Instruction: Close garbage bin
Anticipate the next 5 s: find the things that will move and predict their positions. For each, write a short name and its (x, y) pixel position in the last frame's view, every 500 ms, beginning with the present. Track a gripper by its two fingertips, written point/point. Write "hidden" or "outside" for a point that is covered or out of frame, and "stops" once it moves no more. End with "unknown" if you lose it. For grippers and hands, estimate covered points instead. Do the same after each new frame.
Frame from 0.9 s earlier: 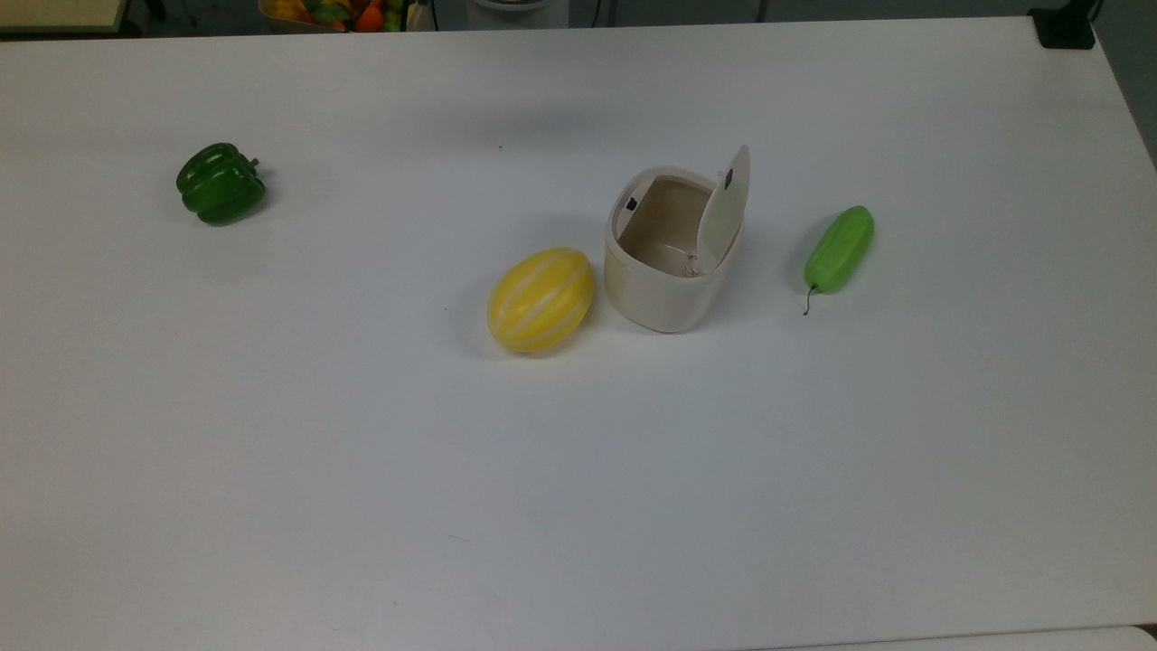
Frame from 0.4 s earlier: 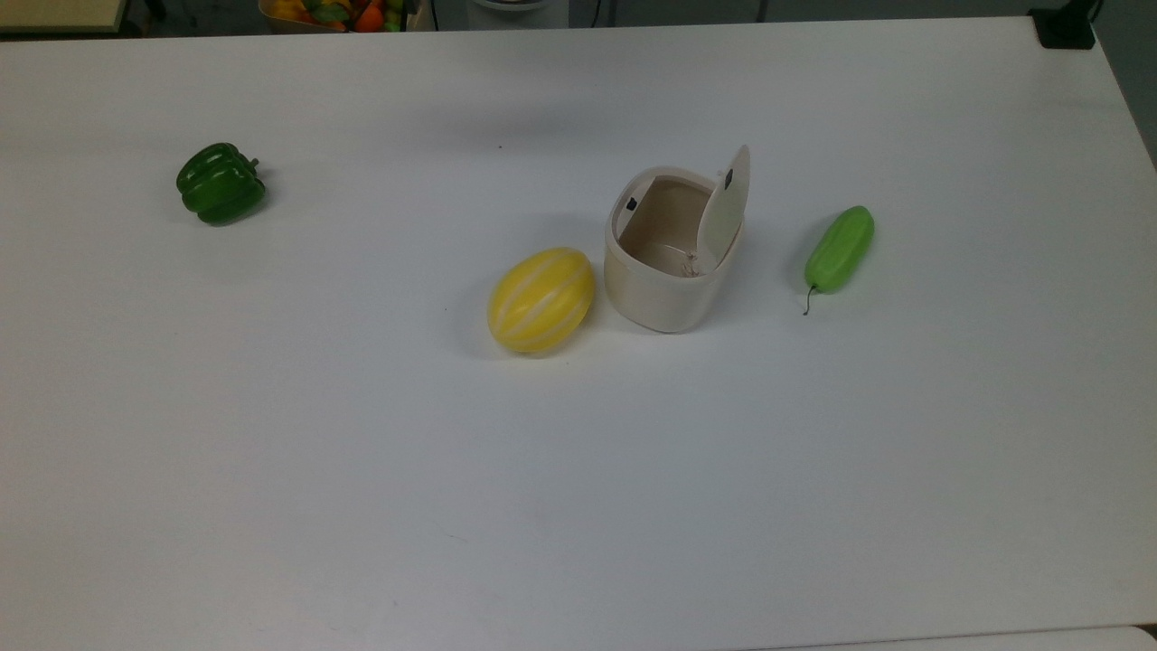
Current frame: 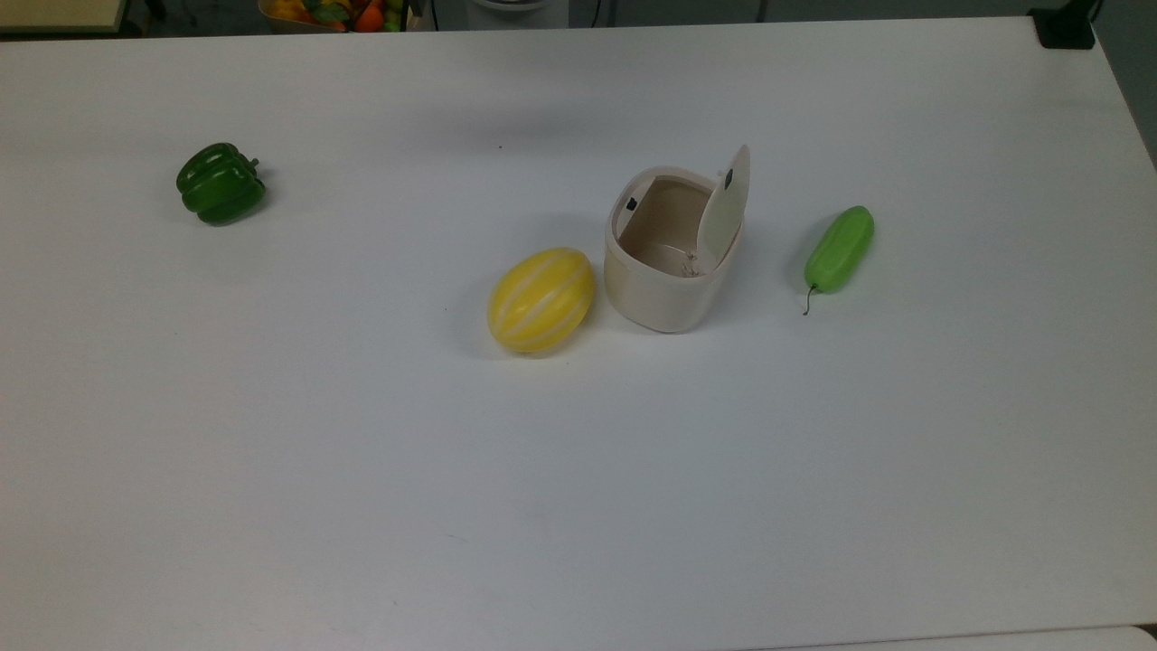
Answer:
white garbage bin lid: (723, 210) (723, 210) (723, 210) (723, 210) (723, 210) (723, 210) (723, 210) (723, 210) (718, 210) (699, 211) (681, 218)
gripper: outside/(423, 11) outside/(425, 13) (340, 2)/(423, 14) (392, 20)/(396, 20) (390, 50)/(390, 50) (482, 48)/(483, 48) (636, 122)/(636, 122) (746, 168)/(746, 167) (746, 196)/(746, 196) (686, 196)/(687, 196) (667, 202)/(667, 202)

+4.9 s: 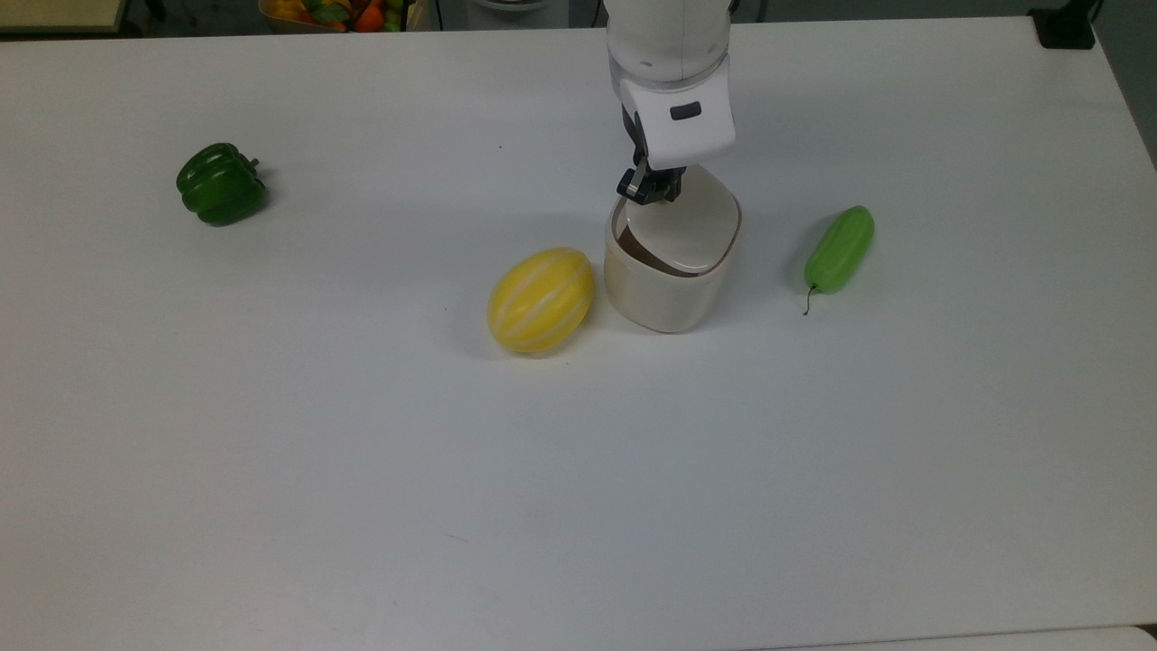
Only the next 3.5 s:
gripper: (669, 202)/(669, 201) (654, 206)/(654, 206) (649, 214)/(650, 214) (650, 215)/(650, 214) (624, 181)/(624, 181) (541, 82)/(545, 81) (390, 63)/(419, 63) outside/(341, 6)

